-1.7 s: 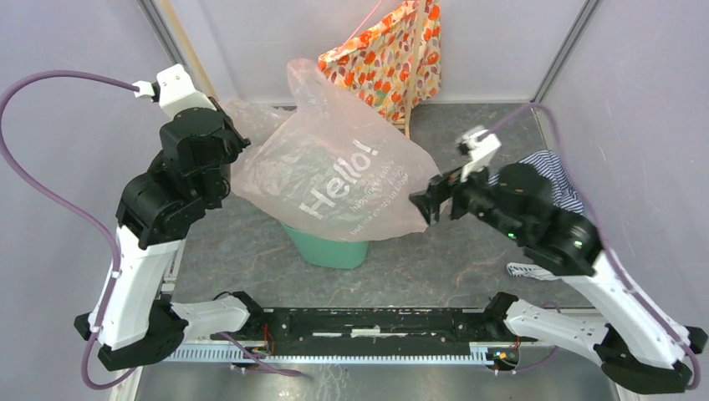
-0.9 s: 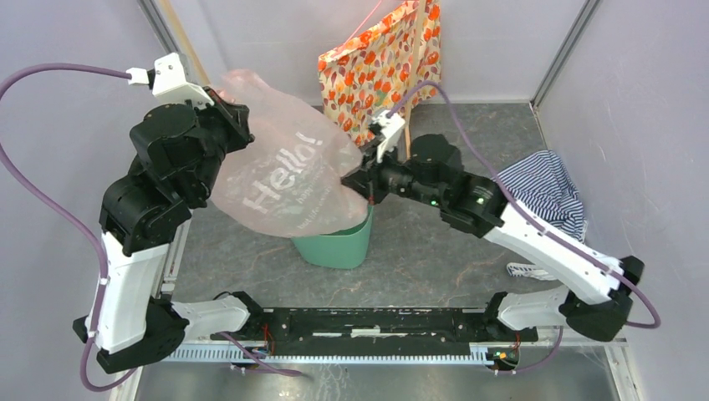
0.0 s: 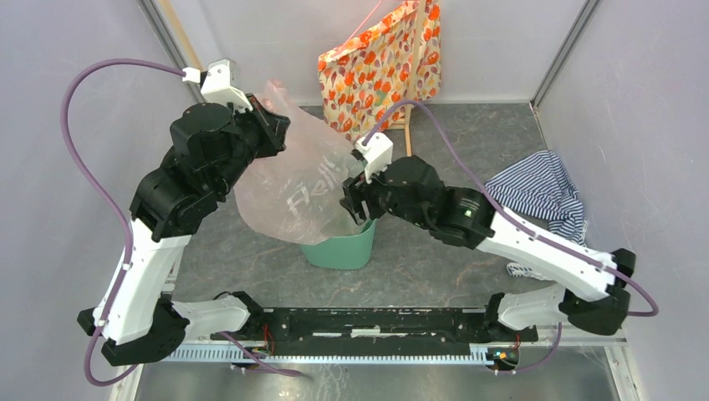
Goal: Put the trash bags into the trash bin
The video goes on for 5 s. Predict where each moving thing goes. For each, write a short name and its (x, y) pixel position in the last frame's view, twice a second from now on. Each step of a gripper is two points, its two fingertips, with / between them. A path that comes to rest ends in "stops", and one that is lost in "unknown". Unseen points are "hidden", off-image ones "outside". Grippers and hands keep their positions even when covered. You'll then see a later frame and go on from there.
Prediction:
translucent pink trash bag: (297, 177) (306, 180) (315, 182) (314, 183) (316, 179) (316, 180) (319, 184) (321, 187) (321, 186) (327, 188) (332, 201)
robot's left gripper: (288, 119)/(288, 119) (303, 115)/(303, 115) (323, 134)/(323, 134) (314, 146)/(314, 146) (324, 137)/(324, 137) (313, 161)/(313, 161) (302, 188)/(302, 188) (299, 194)/(299, 194) (299, 198)/(299, 198) (282, 209)/(282, 209) (278, 233)/(278, 233)
robot's right gripper: (341, 200)/(362, 182) (314, 196)/(331, 173) (362, 195)/(362, 195) (335, 205)/(353, 182) (300, 230)/(310, 212) (316, 218)/(332, 202) (310, 202)/(333, 172) (290, 131)/(321, 107) (310, 118)/(311, 117) (384, 117)/(384, 117) (424, 169)/(424, 169)

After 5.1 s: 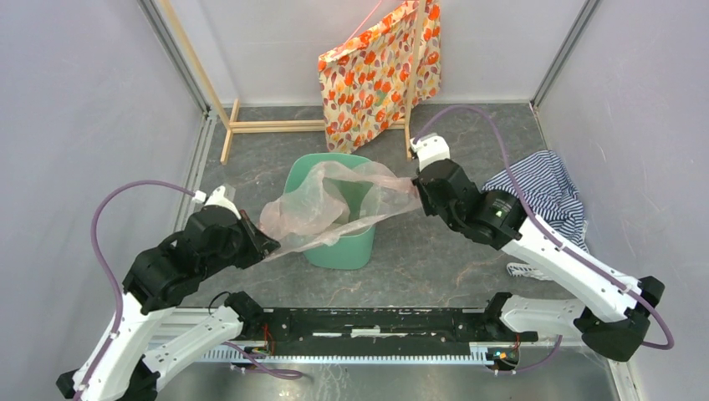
translucent pink trash bag: (333, 206) (335, 210) (333, 208) (340, 206) (340, 208) (341, 210) (339, 203) (336, 192) (334, 189) (337, 189) (339, 186)
robot's left gripper: (279, 243)/(279, 243) (272, 243)/(272, 243) (260, 216)/(262, 215) (263, 206)/(263, 206) (262, 202)/(262, 202) (264, 201)/(264, 201) (265, 200)/(265, 200) (265, 195)/(265, 195) (260, 201)/(260, 201) (274, 208)/(274, 208) (277, 210)/(277, 210)
robot's right gripper: (427, 189)/(427, 189) (426, 198)/(426, 198) (407, 191)/(426, 181) (368, 171)/(393, 144) (333, 180)/(347, 148) (333, 193)/(342, 162) (332, 178)/(333, 176) (330, 128)/(330, 128) (341, 127)/(341, 127) (339, 136)/(350, 128) (346, 122)/(373, 104)

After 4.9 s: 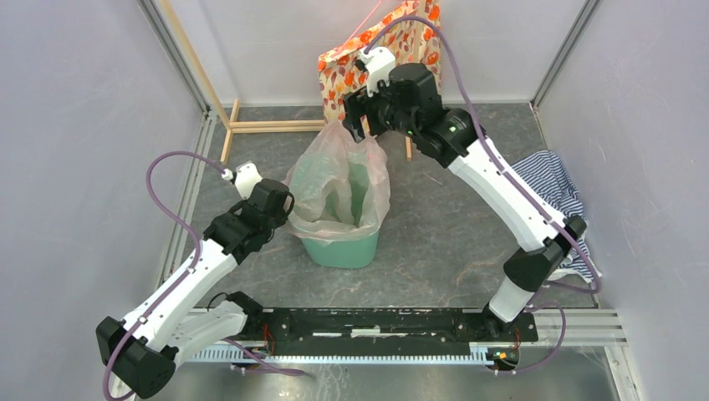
translucent pink trash bag: (339, 186) (340, 186) (340, 186) (340, 187) (340, 188) (339, 191) (345, 191) (346, 196) (355, 198) (376, 199) (378, 203)
green trash bin: (338, 208) (338, 208) (338, 208) (338, 208) (338, 208) (338, 208) (339, 207) (342, 206) (352, 203) (376, 203) (376, 203)
robot's left gripper: (277, 210)/(277, 210) (279, 211)/(279, 211) (278, 211)/(278, 211) (278, 210)/(278, 210) (278, 210)/(278, 210) (278, 210)/(278, 210) (278, 211)/(278, 211) (278, 217)/(278, 217) (304, 217)/(304, 217) (323, 228)/(323, 228) (315, 241)/(315, 241)
robot's right gripper: (344, 122)/(370, 105) (360, 145)/(388, 124) (355, 168)/(382, 144) (351, 176)/(378, 150) (348, 186)/(373, 161) (347, 188)/(367, 167) (407, 184)/(407, 184) (408, 215)/(408, 215) (417, 210)/(417, 210) (428, 218)/(428, 218) (440, 234)/(440, 234)

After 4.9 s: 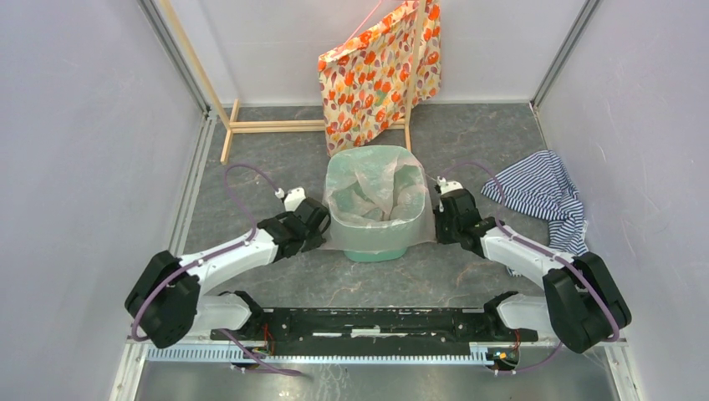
translucent pink trash bag: (378, 203) (378, 206) (378, 206) (379, 206) (377, 206) (375, 206) (373, 206) (371, 206) (368, 207) (363, 205) (361, 204)
green trash bin: (376, 203) (376, 203) (376, 203) (376, 203) (376, 203) (375, 203) (373, 203) (371, 203) (369, 203) (364, 201) (360, 200)
robot's left gripper: (315, 239)/(315, 239) (314, 245)/(314, 245) (304, 243)/(314, 239) (301, 233)/(311, 230) (297, 226)/(308, 223) (298, 225)/(309, 222) (304, 223)/(314, 220) stops
robot's right gripper: (439, 233)/(439, 233) (441, 237)/(449, 235) (436, 198)/(462, 194) (398, 156)/(424, 145) (366, 199)/(386, 185) (365, 214)/(388, 198) (370, 222)/(392, 207) (370, 220)/(392, 205) (370, 219)/(391, 204) (367, 219)/(388, 205) (369, 226)/(388, 209)

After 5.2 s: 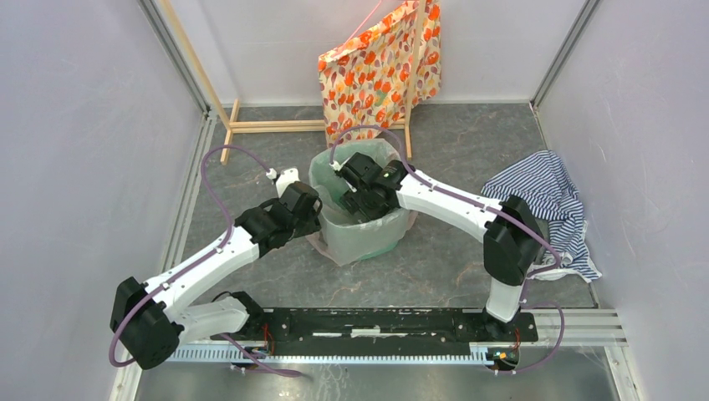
robot's left gripper: (306, 223)/(316, 220) (306, 223)/(316, 221) (306, 225)/(315, 222) (305, 230)/(312, 228) (306, 229)/(313, 228) (308, 227)/(315, 225) (307, 227)/(315, 225) (306, 224)/(315, 222) (294, 206)/(316, 200) (292, 170)/(325, 163) (294, 169)/(327, 164)
robot's right gripper: (368, 222)/(387, 205) (370, 228)/(386, 211) (368, 230)/(385, 213) (367, 230)/(384, 214) (370, 228)/(389, 211) (368, 221)/(387, 205) (363, 213)/(384, 197) (364, 205)/(386, 188) (357, 185)/(385, 165) (373, 155)/(407, 136) (376, 159)/(410, 140)

